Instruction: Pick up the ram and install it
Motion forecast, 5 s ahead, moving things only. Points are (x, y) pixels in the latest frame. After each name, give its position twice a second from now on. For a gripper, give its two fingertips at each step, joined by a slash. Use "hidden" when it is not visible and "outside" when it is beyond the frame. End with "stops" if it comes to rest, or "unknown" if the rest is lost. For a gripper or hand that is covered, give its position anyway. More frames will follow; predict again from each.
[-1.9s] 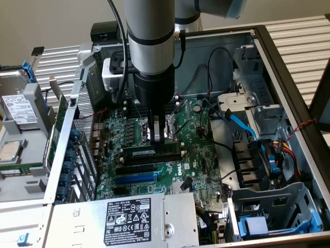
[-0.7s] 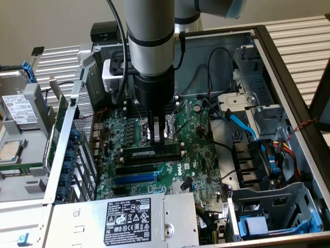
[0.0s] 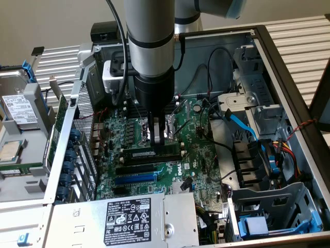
black robot gripper: (159, 151)/(158, 148) (159, 152)/(158, 149) (159, 152)/(158, 149) (159, 154)/(158, 148) (158, 154)/(158, 146) (157, 152)/(156, 144) (156, 151)/(156, 143) (155, 150)/(155, 142) (155, 149)/(154, 142) (154, 149)/(153, 142) (152, 147)/(152, 143)

